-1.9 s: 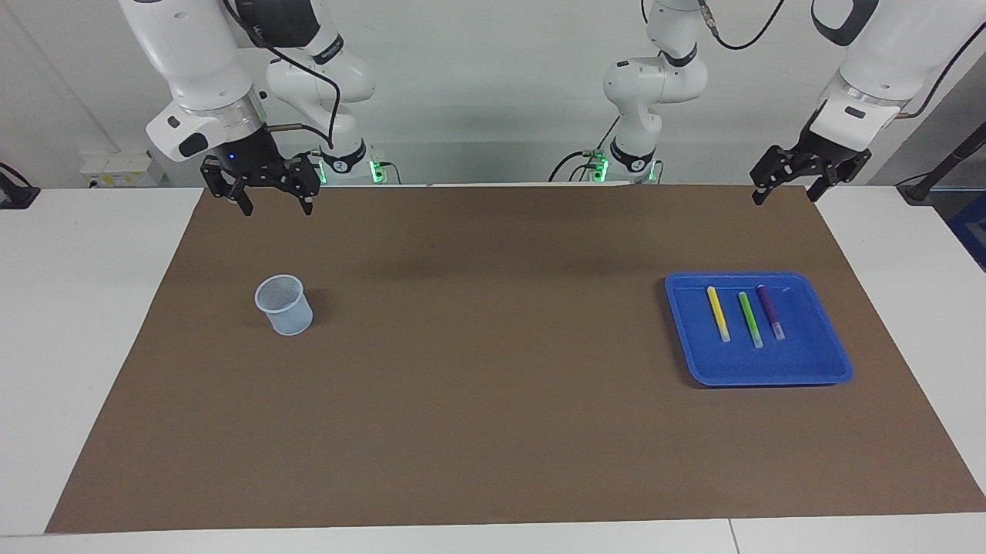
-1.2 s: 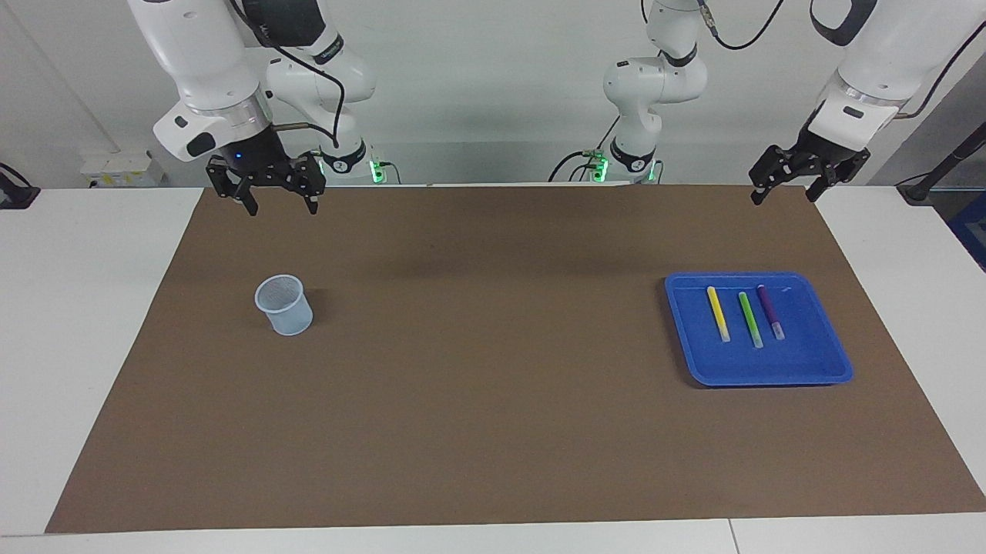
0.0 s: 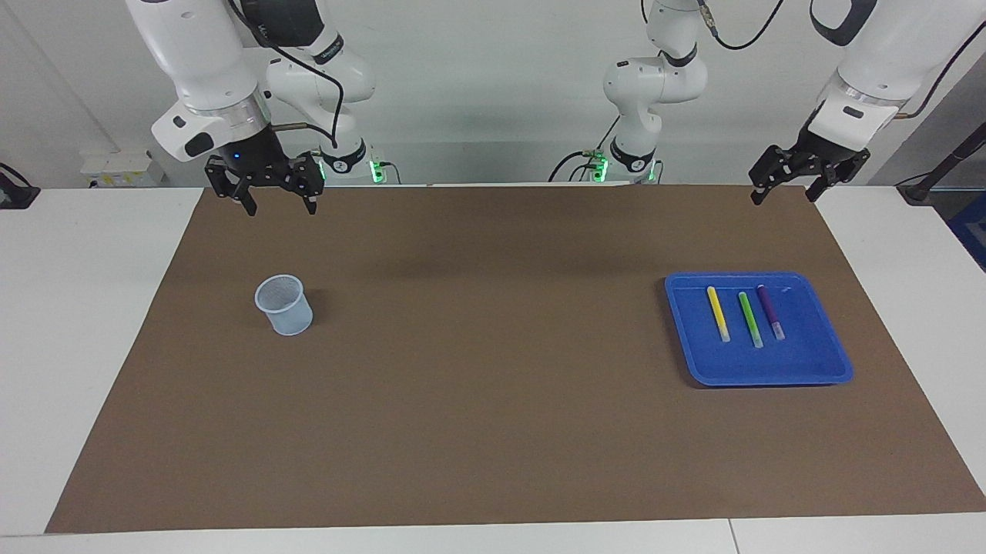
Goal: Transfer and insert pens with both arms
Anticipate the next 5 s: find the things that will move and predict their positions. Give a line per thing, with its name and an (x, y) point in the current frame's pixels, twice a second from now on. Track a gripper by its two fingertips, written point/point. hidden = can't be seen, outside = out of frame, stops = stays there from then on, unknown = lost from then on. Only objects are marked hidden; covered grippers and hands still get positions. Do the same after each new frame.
robot's left gripper: (759, 200)/(810, 197) (759, 206)/(809, 201) (754, 218)/(802, 212) (743, 244)/(789, 238) (729, 271)/(771, 265) (728, 303)/(769, 298) (722, 320)/(761, 314) (714, 327)/(749, 322) (707, 324)/(741, 319) (707, 323)/(734, 320) (715, 323)/(722, 322)
robot's right gripper: (255, 213)/(311, 211) (255, 213)/(311, 211) (256, 213)/(312, 211) (271, 214)/(326, 210) (290, 225)/(343, 217) (346, 230)/(395, 219) (386, 245)/(429, 238) (406, 251)/(446, 247) (432, 241)/(471, 237) (458, 246)/(498, 243) (462, 245)/(501, 243)

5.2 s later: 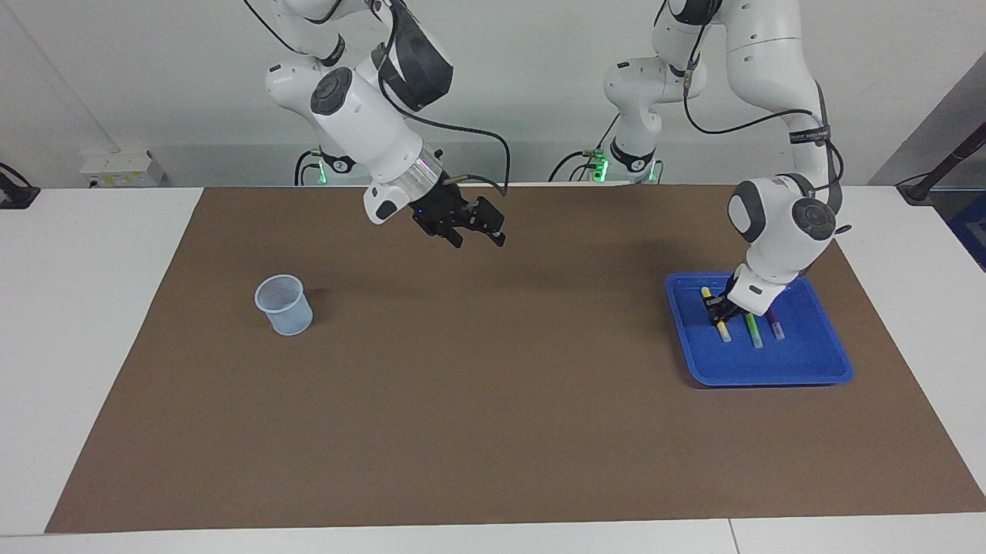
yellow pen: (715, 314) (721, 314) (725, 312) (708, 304) (669, 283) (614, 264) (605, 260) (596, 255) stops
robot's left gripper: (715, 323)/(722, 322) (720, 323)/(726, 322) (734, 320)/(741, 317) (716, 313)/(719, 308) (680, 295)/(681, 289) (620, 275)/(621, 269) (605, 268)/(606, 262) stops
robot's right gripper: (462, 245)/(501, 243) (466, 244)/(504, 242) (466, 244)/(504, 242) (475, 240)/(512, 238) (495, 239)/(527, 239) (539, 231)/(564, 232) (542, 236)/(566, 241) (560, 234)/(583, 236) (567, 240)/(582, 242) stops

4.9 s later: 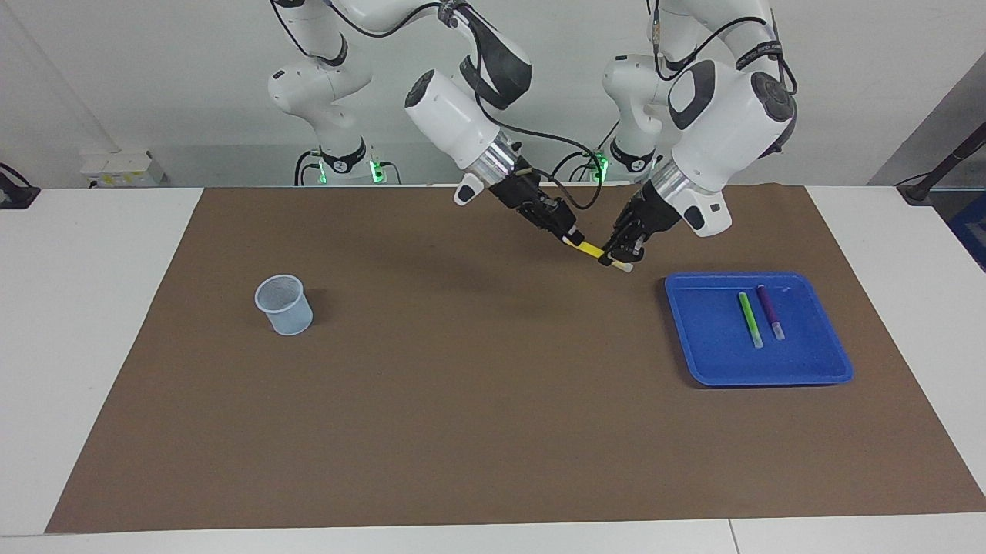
yellow pen: (596, 254) (596, 253) (596, 253) (592, 258) (573, 257) (522, 257) (403, 241) (307, 254) (284, 280) (273, 288) (281, 304)
robot's left gripper: (604, 263)/(605, 257) (604, 263)/(604, 257) (604, 263)/(604, 257) (605, 268)/(607, 245) (602, 264)/(609, 245) (633, 257)/(652, 249) (696, 263)/(719, 263) (715, 284)/(739, 285) (729, 312)/(753, 312) (739, 324)/(764, 324) (740, 329)/(765, 329)
robot's right gripper: (570, 242)/(581, 243) (573, 243)/(579, 243) (573, 243)/(579, 243) (573, 245)/(578, 245) (563, 245)/(570, 245) (505, 250)/(514, 248) (388, 230)/(397, 226) (299, 248)/(308, 242) (273, 275)/(281, 269) (266, 280)/(273, 274) (253, 283)/(278, 265)

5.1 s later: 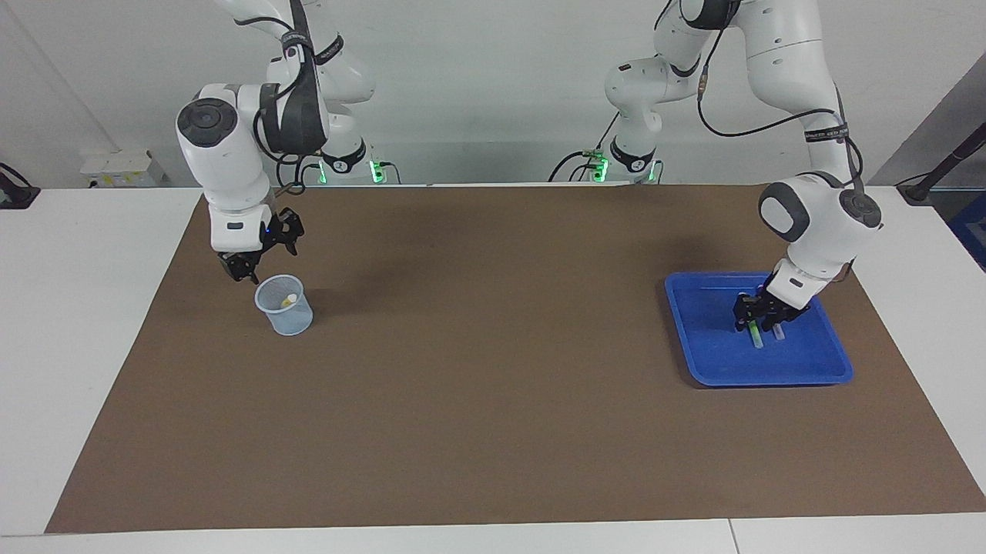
green pen: (750, 320) (750, 320) (751, 320) (753, 318) (752, 313) (734, 299) (695, 272) (654, 250) (624, 237) (611, 231) (605, 227)
robot's left gripper: (740, 329)/(765, 329) (742, 331)/(766, 331) (753, 333)/(760, 333) (751, 333)/(758, 333) (758, 326)/(764, 324) (733, 307)/(738, 303) (708, 289)/(709, 283) (670, 262)/(669, 256) (643, 251)/(640, 245) (622, 245)/(620, 238) (617, 241)/(615, 235)
robot's right gripper: (255, 282)/(288, 258) (280, 268)/(321, 242) (333, 256)/(374, 233) (375, 240)/(416, 225) (399, 231)/(438, 223) (409, 229)/(446, 224) (431, 227)/(465, 222) (491, 222)/(520, 220) (524, 213)/(552, 211) (559, 199)/(587, 196) (576, 214)/(604, 211)

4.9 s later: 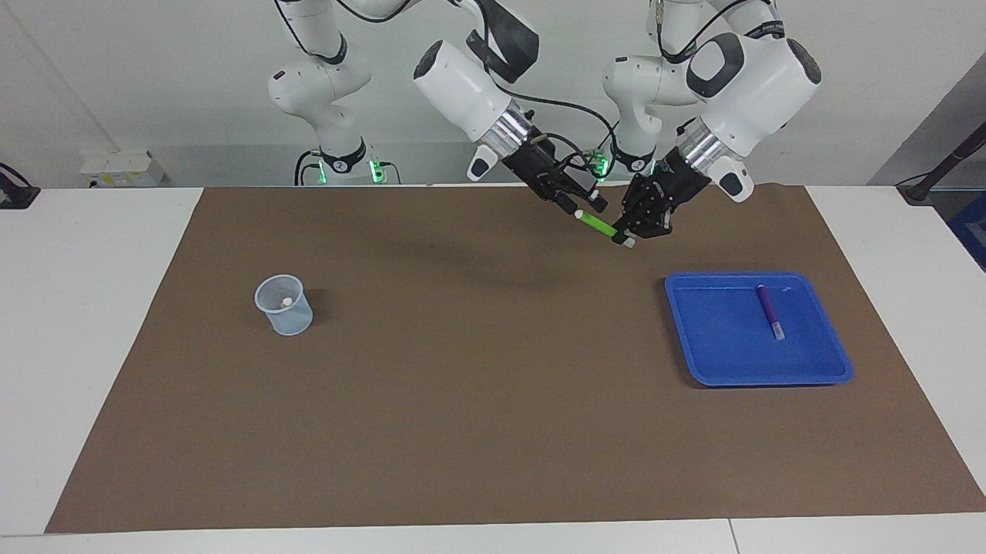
green pen: (606, 228) (604, 226) (604, 225) (605, 225) (606, 226) (593, 231) (550, 239) (483, 249) (400, 252) (308, 261) (284, 276)
robot's left gripper: (617, 242)/(615, 235) (617, 240)/(614, 233) (617, 237)/(615, 231) (617, 238)/(614, 231) (617, 238)/(615, 231) (623, 238)/(615, 218) (618, 231)/(620, 210) (671, 220)/(691, 210) (731, 217)/(761, 216) (756, 249)/(787, 249) (764, 278)/(796, 277)
robot's right gripper: (575, 210)/(603, 207) (582, 217)/(602, 215) (585, 220)/(599, 219) (590, 221)/(596, 221) (590, 222)/(596, 221) (588, 227)/(594, 227) (546, 243)/(554, 241) (486, 255)/(494, 251) (404, 257)/(412, 252) (307, 264)/(314, 257) (280, 282)/(286, 275)

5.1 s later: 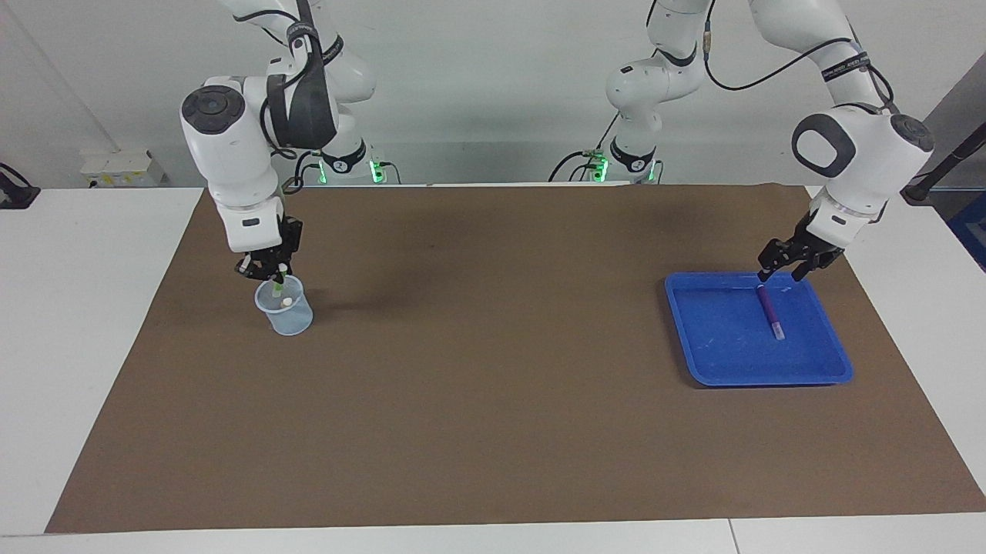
green pen: (277, 280) (283, 294) (288, 307) stops
purple pen: (770, 311) (770, 311) (770, 311) (771, 311) (770, 311) (766, 310) (755, 298) (725, 270) (703, 259) (656, 229) (635, 222)
robot's left gripper: (766, 285)/(797, 284) (763, 310)/(794, 309) (763, 318)/(790, 318) (766, 322)/(786, 321) (775, 324)/(782, 323) (766, 322)/(773, 321) (760, 303)/(766, 302) (730, 283)/(733, 279) (696, 260)/(697, 254) (667, 242)/(666, 236) (638, 232)/(636, 226)
robot's right gripper: (274, 284)/(281, 277) (278, 285)/(284, 278) (263, 292)/(290, 265) (272, 289)/(305, 256) (299, 275)/(336, 245) (341, 260)/(382, 234) (385, 241)/(427, 223) (423, 226)/(463, 214) (453, 221)/(489, 217) (487, 215)/(518, 214) (526, 203)/(556, 203)

